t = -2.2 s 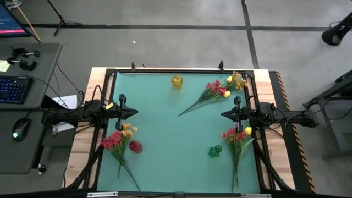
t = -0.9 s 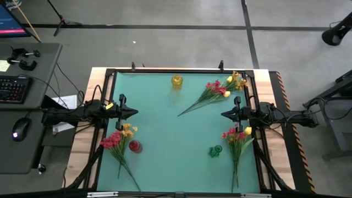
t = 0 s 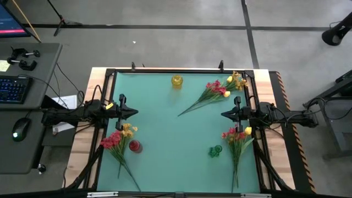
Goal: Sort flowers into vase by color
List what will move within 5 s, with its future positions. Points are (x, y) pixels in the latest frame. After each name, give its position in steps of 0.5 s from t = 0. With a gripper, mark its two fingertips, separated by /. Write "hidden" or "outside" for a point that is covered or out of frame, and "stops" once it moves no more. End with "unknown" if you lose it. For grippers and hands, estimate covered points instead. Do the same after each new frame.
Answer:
robot's left gripper: (138, 112)/(138, 112) (138, 112)/(138, 112) (138, 112)/(138, 112) (138, 112)/(138, 112) (138, 112)/(138, 112) (138, 112)/(138, 112) (136, 108)/(136, 108) (158, 99)/(158, 99) (189, 96)/(189, 99) (194, 95)/(196, 101) (192, 98)/(194, 104)

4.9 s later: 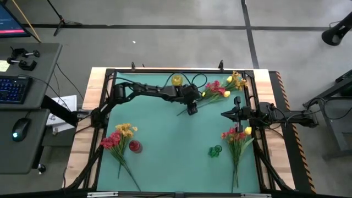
pink flower bunch: (208, 94) (208, 94) (207, 94) (201, 86) (187, 68) (173, 51) (175, 38) (177, 40) (182, 45) (185, 53) (186, 55)
robot's left gripper: (193, 98)/(195, 104) (189, 100)/(191, 106) (186, 100)/(188, 106) (184, 100)/(184, 101) (182, 91)/(182, 91) (170, 74)/(170, 74) (177, 64)/(177, 64) (176, 66)/(176, 66) (179, 70)/(179, 70) (178, 73)/(179, 74) (176, 76)/(180, 80)

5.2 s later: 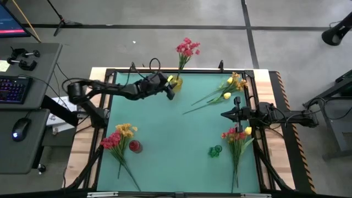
robot's left gripper: (173, 80)/(176, 84) (173, 115)/(173, 121) (166, 125)/(165, 132) (172, 118)/(173, 125) (168, 114)/(169, 121) (169, 114)/(169, 120) (172, 114)/(173, 121) (171, 113)/(173, 120) (170, 111)/(172, 118) stops
robot's right gripper: (221, 115)/(221, 115) (221, 115)/(221, 115) (221, 115)/(221, 115) (221, 115)/(221, 115) (221, 115)/(221, 115) (222, 113)/(222, 113) (225, 124)/(225, 124) (207, 132)/(207, 132) (238, 143)/(239, 142) (236, 156)/(244, 153) (233, 154)/(240, 152)

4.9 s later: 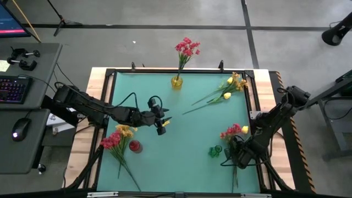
pink flower bunch: (233, 143) (233, 143) (233, 143) (232, 141) (225, 125) (199, 99) (173, 70) (168, 53) (174, 56) (176, 57) (178, 55)
robot's left gripper: (169, 110)/(171, 117) (169, 110)/(171, 117) (168, 110)/(170, 117) (168, 110)/(170, 116) (166, 108)/(169, 114) (162, 117)/(165, 123) (166, 115)/(167, 122) (161, 99)/(163, 106) (157, 96)/(158, 102) stops
robot's right gripper: (232, 154)/(240, 152) (233, 153)/(238, 152) (234, 152)/(240, 151) (238, 150)/(238, 149) (231, 132)/(231, 132) (211, 100)/(211, 100) (176, 76)/(176, 76) (171, 59)/(171, 59) (178, 61)/(178, 61) (177, 62)/(177, 62) (179, 60)/(179, 60)

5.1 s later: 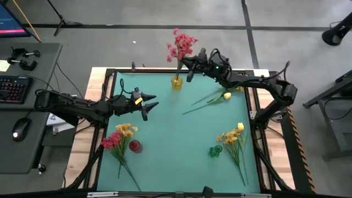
pink flower bunch: (178, 54) (178, 55) (177, 55) (176, 58) (179, 65) (181, 76) stops
robot's left gripper: (156, 97)/(158, 103) (156, 97)/(158, 103) (156, 97)/(158, 103) (156, 97)/(158, 103) (156, 97)/(158, 103) (156, 98)/(158, 103) (159, 102)/(160, 107) (148, 126)/(147, 133) (129, 154)/(126, 161) (134, 153)/(131, 161) (129, 162)/(125, 167)
robot's right gripper: (180, 59)/(180, 59) (181, 60)/(181, 60) (179, 61)/(179, 61) (179, 63)/(179, 63) (179, 68)/(182, 65) (190, 77)/(195, 69) (196, 82)/(201, 74) (199, 88)/(204, 81) (197, 102)/(201, 94) stops

